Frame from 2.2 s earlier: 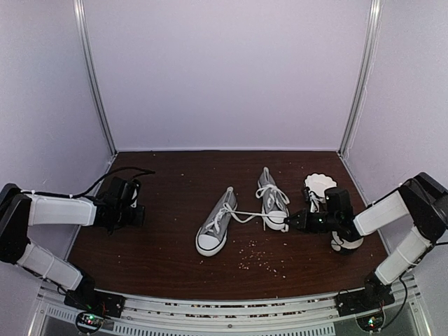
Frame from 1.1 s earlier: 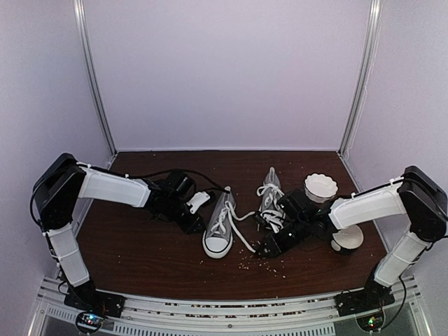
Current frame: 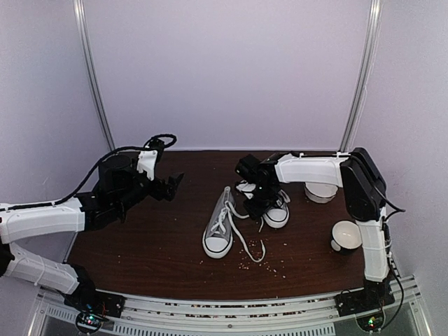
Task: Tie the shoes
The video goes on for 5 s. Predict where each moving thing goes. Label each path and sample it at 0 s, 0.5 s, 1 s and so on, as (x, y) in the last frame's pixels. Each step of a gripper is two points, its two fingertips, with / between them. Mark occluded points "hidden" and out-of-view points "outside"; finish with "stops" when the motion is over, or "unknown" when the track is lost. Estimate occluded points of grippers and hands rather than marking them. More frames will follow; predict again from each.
robot's left gripper: (157, 160)/(182, 174) (157, 160)/(183, 174) (182, 169)/(198, 185) (215, 195)/(223, 210) (219, 194)/(224, 212) (221, 198)/(221, 198) stops
robot's right gripper: (253, 217)/(261, 211) (254, 217)/(254, 217) (238, 179)/(238, 179) (229, 207)/(229, 207) (226, 193)/(226, 193) (232, 199)/(232, 199) (226, 226)/(230, 227) (220, 184)/(225, 184) (215, 192)/(218, 193) stops

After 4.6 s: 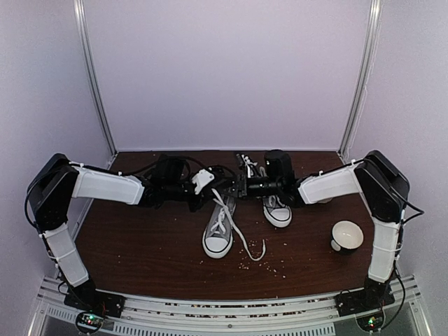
robot's left gripper: (219, 195)/(219, 195) (219, 196)/(219, 196) (219, 196)/(219, 196) (218, 196)/(218, 196) (210, 197)/(215, 211) (213, 191)/(221, 203) (222, 193)/(225, 198) (221, 193)/(225, 200) (215, 195)/(218, 204) (220, 201)/(224, 212) (224, 206)/(224, 206)
robot's right gripper: (216, 190)/(219, 191) (218, 187)/(221, 188) (218, 186)/(222, 186) (214, 195)/(215, 195) (214, 199)/(214, 199) (215, 184)/(215, 184) (216, 184)/(216, 184) (216, 184)/(216, 184) (222, 189)/(222, 189) (219, 186)/(219, 186) (218, 187)/(218, 187)

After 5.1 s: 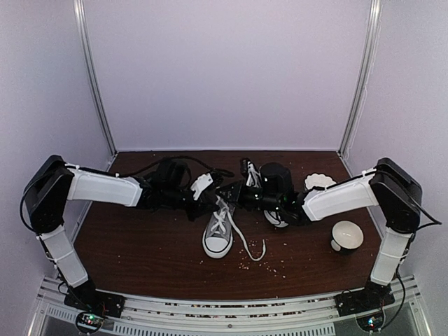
robot's left gripper: (218, 208)/(218, 209) (209, 216)/(209, 216) (213, 209)/(217, 222) (215, 192)/(220, 203) (219, 193)/(224, 204) (222, 200)/(222, 200) (222, 202)/(222, 202) (222, 202)/(222, 202) (216, 202)/(218, 210) (214, 213)/(214, 213) (208, 198)/(215, 217)
robot's right gripper: (217, 192)/(217, 192) (219, 202)/(219, 202) (220, 200)/(220, 200) (221, 198)/(221, 198) (221, 197)/(221, 197) (219, 197)/(223, 198) (225, 186)/(232, 186) (223, 196)/(226, 196) stops

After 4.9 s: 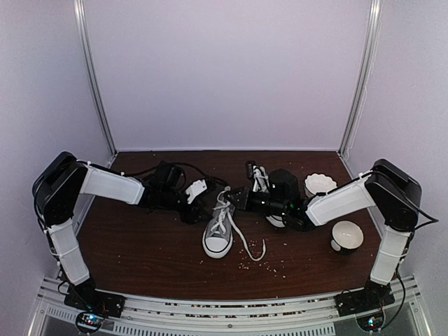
robot's left gripper: (208, 206)/(212, 218) (218, 188)/(227, 207) (225, 197)/(225, 198) (225, 197)/(225, 197) (224, 199)/(224, 199) (224, 201)/(224, 201) (223, 202)/(223, 202) (223, 203)/(223, 203) (223, 206)/(223, 206) stops
robot's right gripper: (225, 194)/(226, 194) (224, 189)/(225, 189) (224, 189)/(224, 189) (242, 189)/(250, 189) (256, 242)/(270, 237) (265, 244)/(265, 244) (220, 157)/(220, 157) (207, 167)/(213, 168) (238, 192)/(245, 181) (237, 215)/(233, 196) (231, 215)/(227, 199)

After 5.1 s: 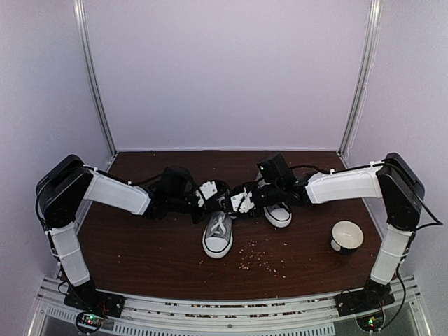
robot's left gripper: (223, 208)/(223, 208) (223, 208)/(223, 208) (222, 207)/(223, 209) (199, 184)/(201, 197) (194, 185)/(198, 197) (195, 199)/(196, 210) (194, 203)/(194, 203) (192, 186)/(192, 186) (202, 203)/(202, 203) (199, 191)/(199, 191) (203, 186)/(203, 186)
robot's right gripper: (230, 214)/(226, 198) (227, 207)/(225, 194) (226, 201)/(226, 201) (231, 205)/(231, 205) (232, 210)/(232, 210) (232, 211)/(232, 211) (232, 211)/(232, 211) (232, 208)/(232, 208) (233, 212)/(233, 212) (237, 224)/(237, 224) (230, 220)/(230, 220)

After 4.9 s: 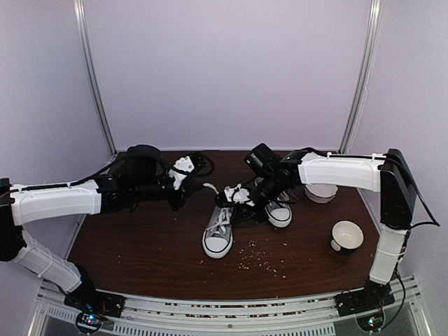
robot's left gripper: (203, 186)/(203, 186) (203, 198)/(203, 198) (211, 220)/(211, 221) (218, 240)/(218, 240) (210, 248)/(210, 248) (242, 237)/(242, 237) (229, 212)/(228, 227) (223, 196)/(226, 205) (230, 198)/(231, 201) (226, 207)/(227, 210) (229, 204)/(229, 206)
robot's right gripper: (232, 223)/(232, 223) (232, 208)/(232, 208) (234, 197)/(234, 196) (236, 196)/(236, 196) (237, 198)/(237, 198) (238, 198)/(238, 198) (237, 197)/(237, 197) (236, 197)/(236, 197) (236, 197)/(236, 197) (234, 197)/(234, 197) (232, 197)/(232, 197)

